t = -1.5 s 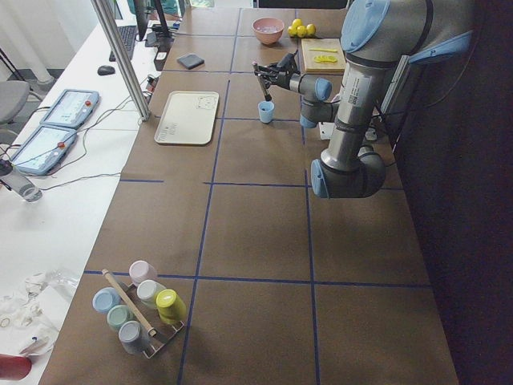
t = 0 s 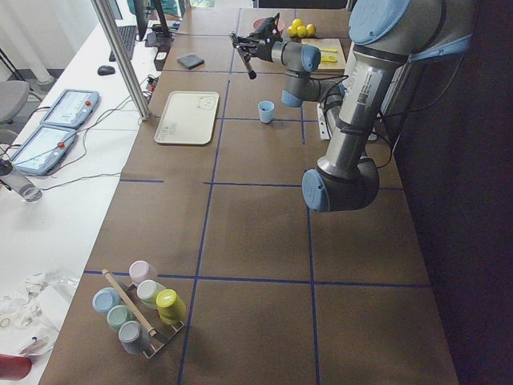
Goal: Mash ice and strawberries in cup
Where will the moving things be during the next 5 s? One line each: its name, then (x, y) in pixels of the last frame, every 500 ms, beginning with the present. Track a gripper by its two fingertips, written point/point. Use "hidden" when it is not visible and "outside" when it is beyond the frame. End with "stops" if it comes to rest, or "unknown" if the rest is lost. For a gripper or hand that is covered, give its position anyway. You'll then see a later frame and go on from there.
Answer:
metal muddler with black tip: (243, 56) (228, 95) (214, 134) (228, 164) (242, 194) (251, 220) (247, 236) (243, 252) (241, 257) stops
robot's left gripper: (229, 46)/(233, 41) (207, 71)/(211, 67) (195, 125)/(199, 120) (217, 170)/(218, 164) (233, 205)/(233, 199) (233, 232)/(234, 226) (227, 249)/(228, 242) (224, 258)/(226, 252) (222, 262)/(223, 255) (222, 263)/(223, 256) (220, 266)/(223, 251)

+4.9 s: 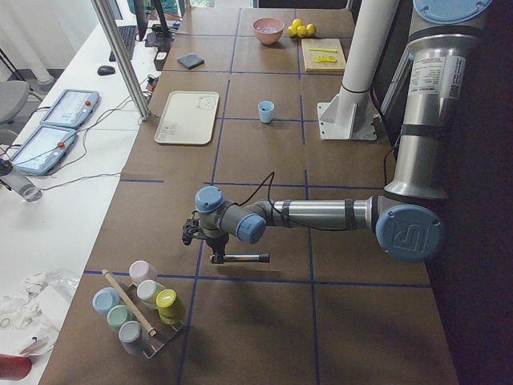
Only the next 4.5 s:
robot's left gripper: (221, 265)/(223, 253) (218, 268)/(222, 246) (209, 269)/(214, 246) (204, 269)/(212, 245) (208, 278)/(216, 250) (213, 296)/(220, 265) (217, 299)/(223, 269) stops

